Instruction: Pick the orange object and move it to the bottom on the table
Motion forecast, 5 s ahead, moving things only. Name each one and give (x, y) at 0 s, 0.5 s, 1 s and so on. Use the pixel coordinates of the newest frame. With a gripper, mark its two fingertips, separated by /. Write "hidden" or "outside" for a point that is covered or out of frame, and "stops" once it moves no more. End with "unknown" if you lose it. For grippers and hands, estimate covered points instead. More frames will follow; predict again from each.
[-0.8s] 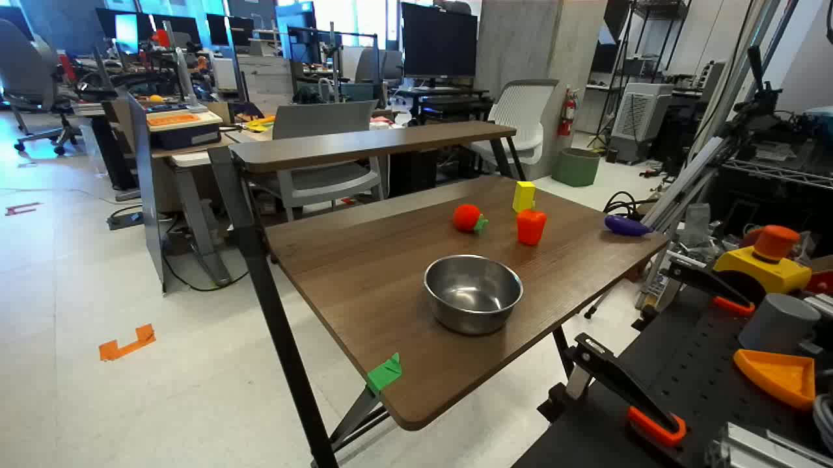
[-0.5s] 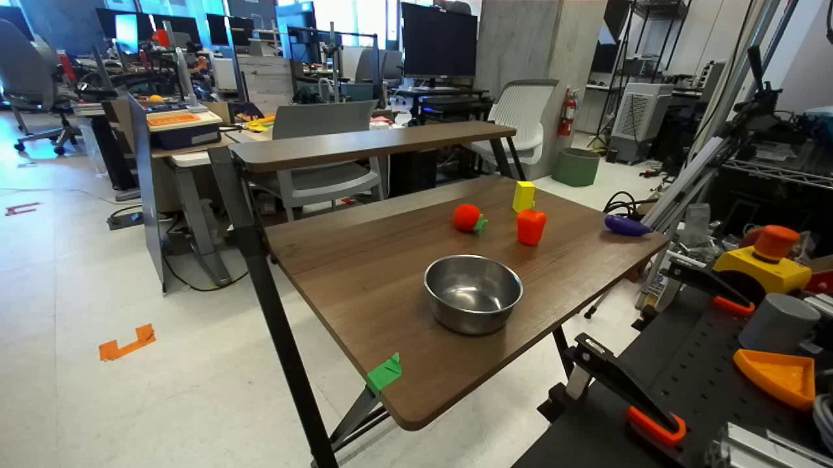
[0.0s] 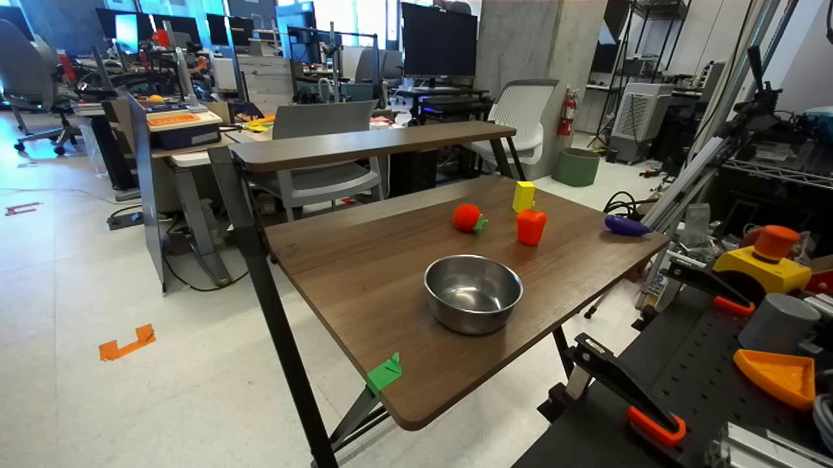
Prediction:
orange bell pepper: (531, 226) (531, 226) (531, 226) (531, 226) (531, 226) (531, 226) (531, 226) (531, 226) (535, 220) (543, 219) (561, 249)
gripper: outside outside outside (695, 15)/(658, 5) (613, 96)/(573, 97) (568, 149)/(531, 154) (546, 191)/(512, 198) (541, 220)/(508, 231) (534, 230)/(517, 235) (551, 220)/(533, 225) (572, 258)/(554, 266)

